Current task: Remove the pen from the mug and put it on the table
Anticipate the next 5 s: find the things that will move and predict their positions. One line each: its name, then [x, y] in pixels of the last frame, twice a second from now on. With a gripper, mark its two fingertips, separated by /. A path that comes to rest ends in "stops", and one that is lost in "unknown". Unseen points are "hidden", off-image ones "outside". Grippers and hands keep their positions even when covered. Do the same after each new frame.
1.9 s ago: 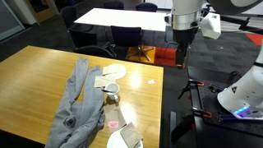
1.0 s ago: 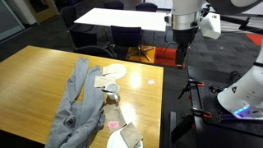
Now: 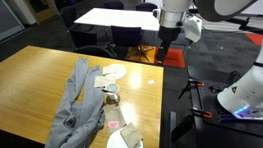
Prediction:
gripper: [164, 54]/[159, 65] [150, 54]/[145, 65] [141, 56]/[136, 67] [132, 59]/[131, 71] [124, 63]/[126, 75] [123, 64]/[125, 76] [118, 68]/[122, 80] [113, 74]/[118, 86] [110, 78]/[116, 89] [107, 80]/[111, 91] [105, 85]/[108, 93]

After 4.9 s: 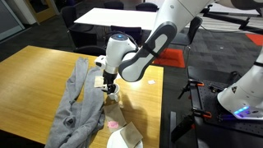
black and grey pen: [108, 92] [108, 92] [108, 92] [106, 90] [109, 83] [122, 81] [135, 83] [142, 90] [144, 96] [142, 99] [138, 100]
gripper: [105, 84]/[109, 93] [104, 86]/[107, 94] [104, 89]/[105, 93] [101, 89]/[102, 91] [102, 81]/[103, 84] [113, 76]/[114, 78] [129, 82]/[130, 84] [137, 91]/[138, 93] [139, 97]/[141, 99] stops

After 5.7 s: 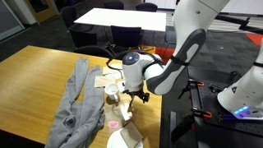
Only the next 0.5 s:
gripper: [133, 98]/[143, 102] [127, 87]/[140, 94]

